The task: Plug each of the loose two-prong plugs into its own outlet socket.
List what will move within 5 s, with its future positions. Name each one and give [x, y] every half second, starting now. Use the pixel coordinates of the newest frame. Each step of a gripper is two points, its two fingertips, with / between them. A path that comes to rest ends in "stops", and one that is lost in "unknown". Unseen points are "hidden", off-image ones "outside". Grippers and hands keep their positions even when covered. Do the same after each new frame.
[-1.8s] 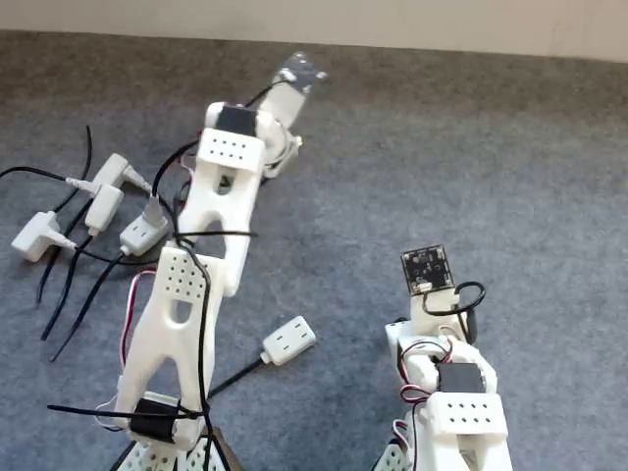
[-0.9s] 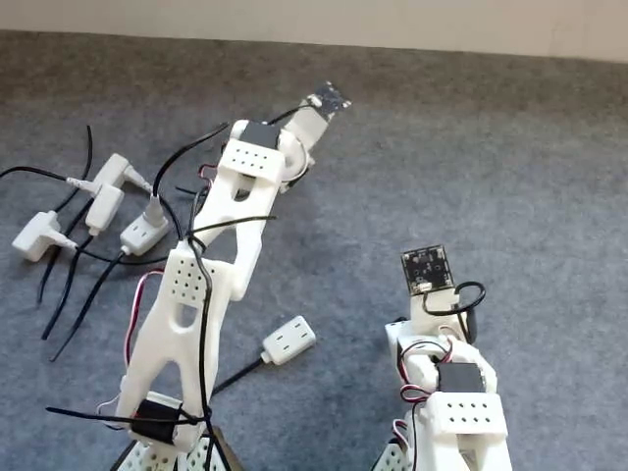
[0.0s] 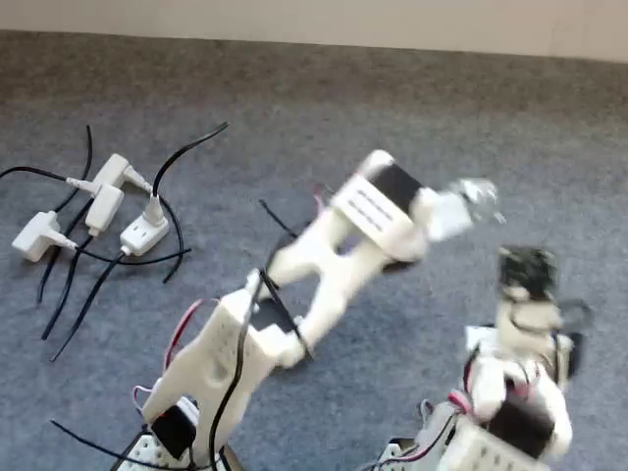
white plug with black cord: [332, 251] [369, 294] [365, 335] [365, 335] [365, 335] [365, 335] [366, 336] [368, 338] [364, 320] [338, 225] [315, 174]
left gripper: [373, 266]/[379, 273] [412, 314]/[416, 323] [361, 239]/[389, 265] [157, 154]/[212, 163] [73, 216]/[129, 224] [54, 232]/[111, 243] [50, 233]/[107, 245] [46, 234]/[104, 246] [48, 223]/[112, 234] [70, 158]/[167, 169] [107, 193]/[220, 222]
right gripper: [503, 308]/[518, 312] [542, 336]/[555, 341] [537, 334]/[551, 339] [486, 289]/[510, 287] [404, 336]/[404, 300] [398, 356]/[394, 326] [398, 354]/[395, 330] [398, 351]/[395, 334] [388, 335]/[388, 324] [341, 264]/[350, 255] [307, 223]/[320, 217]

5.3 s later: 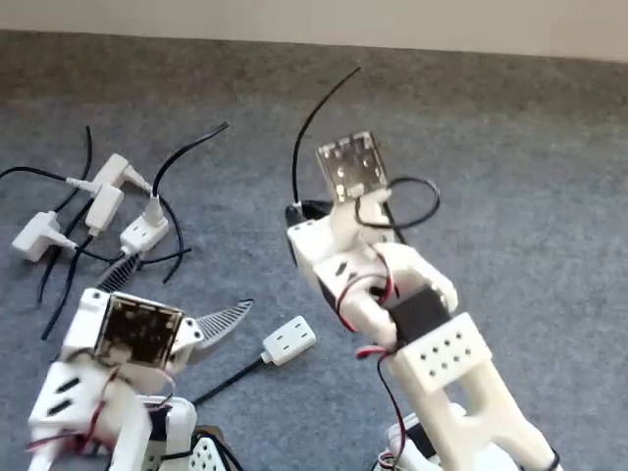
white plug with black cord: [303, 161] [251, 201] [289, 240] [318, 249] [326, 275] [314, 284] [315, 287] [315, 289] [311, 287] [312, 289] [315, 291]
left gripper: [135, 253]/[252, 301] [185, 246]/[275, 307] [185, 238]/[271, 293] [170, 244]/[261, 283] [139, 244]/[236, 268] [124, 241]/[223, 259] [125, 241]/[225, 259] [128, 241]/[228, 260] [140, 241]/[240, 264] [177, 268]/[266, 298] [247, 321]/[280, 370]
right gripper: [291, 211]/[305, 206] [243, 258]/[256, 249] [247, 275]/[257, 262] [286, 287]/[295, 276] [301, 320]/[310, 311] [293, 329]/[303, 320] [294, 331]/[304, 322] [297, 326]/[309, 316] [307, 290]/[326, 275] [388, 239]/[415, 225] [446, 284]/[472, 282]

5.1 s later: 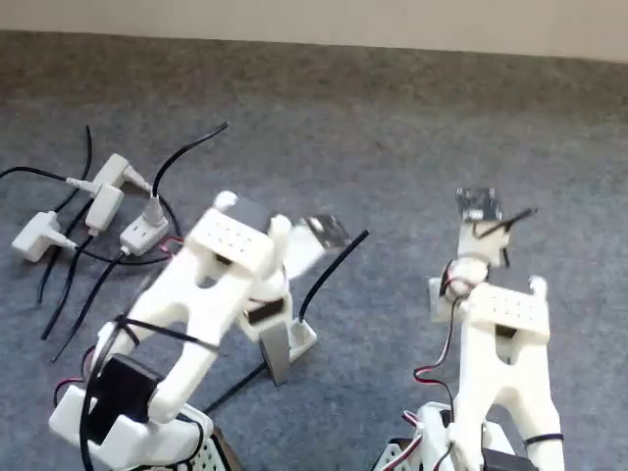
white plug with black cord: [316, 291] [317, 292] [294, 232] [272, 180] [254, 156] [236, 132] [233, 128] stops
white outlet socket with black cord: [277, 353] [277, 354] [245, 290] [219, 235] [213, 221] [207, 206] stops
left gripper: [260, 332]/[281, 385] [277, 336]/[293, 371] [248, 272]/[265, 299] [221, 214]/[242, 234] [202, 177]/[240, 196] [182, 139]/[239, 158] [121, 99]/[216, 111] [127, 177]/[209, 187] [171, 266]/[218, 277] [151, 290]/[181, 294] [143, 307]/[162, 307]
right gripper: [451, 299]/[477, 299] [444, 316]/[466, 316] [442, 319]/[463, 318] [441, 321]/[461, 320] [441, 319]/[462, 319] [441, 318]/[462, 318] [457, 284]/[483, 283] [456, 290]/[478, 288] [445, 308]/[462, 305] [479, 323]/[493, 324] [496, 329]/[509, 332]

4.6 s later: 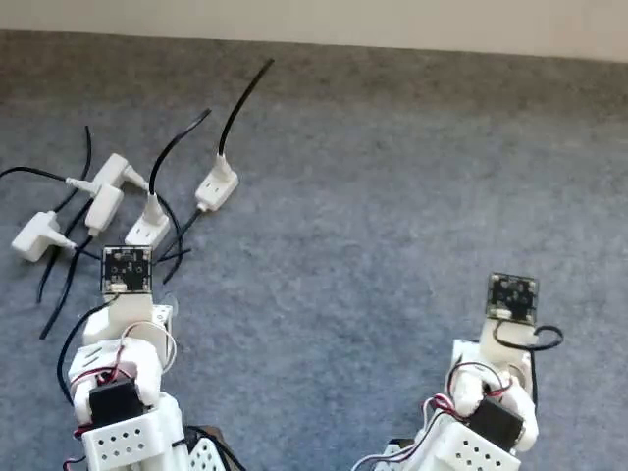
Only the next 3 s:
left gripper: [143, 292]/[171, 293] [143, 310]/[159, 311] stops
right gripper: [488, 326]/[501, 328] [497, 330]/[511, 333] stops

